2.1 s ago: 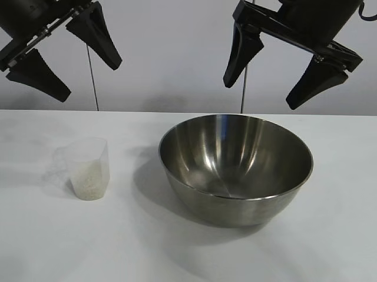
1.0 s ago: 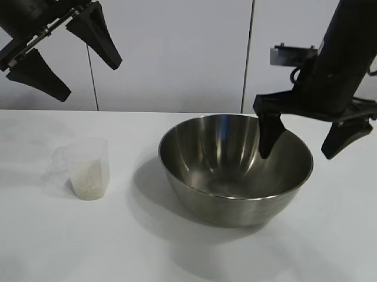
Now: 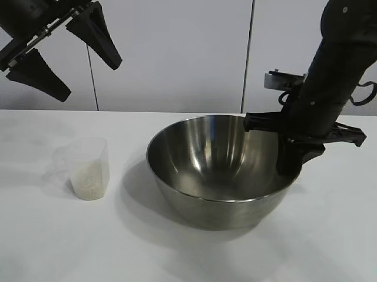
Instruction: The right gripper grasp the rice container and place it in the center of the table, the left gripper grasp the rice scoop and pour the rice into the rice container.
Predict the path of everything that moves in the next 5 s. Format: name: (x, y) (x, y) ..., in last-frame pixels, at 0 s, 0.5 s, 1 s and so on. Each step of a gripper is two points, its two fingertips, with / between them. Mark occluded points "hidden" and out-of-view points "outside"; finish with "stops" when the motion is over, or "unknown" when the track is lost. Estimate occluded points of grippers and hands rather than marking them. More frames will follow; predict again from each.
stainless steel bowl: (223, 171) (221, 165) (216, 163) (194, 157) (181, 172) (178, 173) stops
right gripper: (283, 173)/(293, 171) (282, 162)/(290, 162) (277, 160)/(285, 160) (256, 158)/(264, 158) (241, 165)/(255, 167) (237, 134)/(285, 146) (313, 81)/(373, 82) outside outside outside outside

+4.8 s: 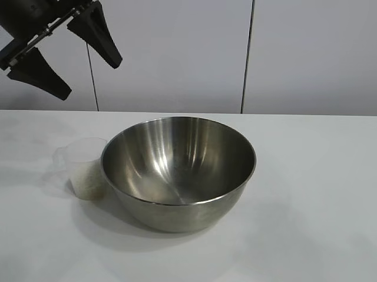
clear plastic rice scoop: (86, 167) (86, 167) (86, 167) (86, 167) (86, 167) (86, 167) (86, 167) (89, 167) (92, 166) (80, 162) (77, 151)
left gripper: (118, 65)/(67, 96) (121, 55)/(71, 86) (125, 36)/(78, 67) (87, 30)/(63, 40) (64, 107)/(51, 125) (48, 182)/(43, 209) (60, 185)/(55, 210) (69, 171)/(68, 194) (72, 159)/(75, 178) (64, 150)/(77, 172) (60, 136)/(77, 161)

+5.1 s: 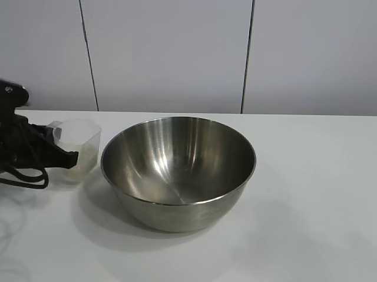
clear plastic rice scoop: (77, 149) (78, 95) (150, 95) (164, 127) (174, 127) (175, 128) (177, 128) (182, 119) (204, 58) (85, 40) (77, 117)
left gripper: (60, 134)/(77, 159) (63, 72)/(72, 110) (152, 62)/(125, 118) (187, 103)/(158, 120) (207, 105)/(181, 115) (209, 106)/(183, 115) (211, 107)/(185, 116) (212, 97)/(186, 114) (203, 27)/(183, 94) (75, 19)/(93, 44) (63, 100)/(79, 123)

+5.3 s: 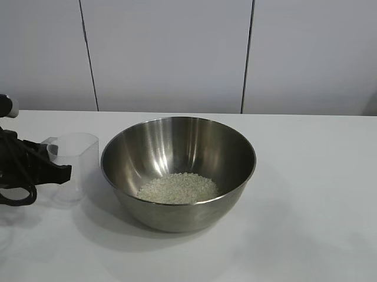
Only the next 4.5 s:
clear plastic rice scoop: (72, 166) (62, 167) (60, 170) (65, 171) (68, 172) stops
left gripper: (56, 152)/(70, 173) (46, 149)/(63, 168) (46, 151)/(62, 169) (49, 165)/(54, 183) (45, 190)/(39, 209) (32, 169)/(17, 191) (30, 66)/(36, 102) outside outside outside

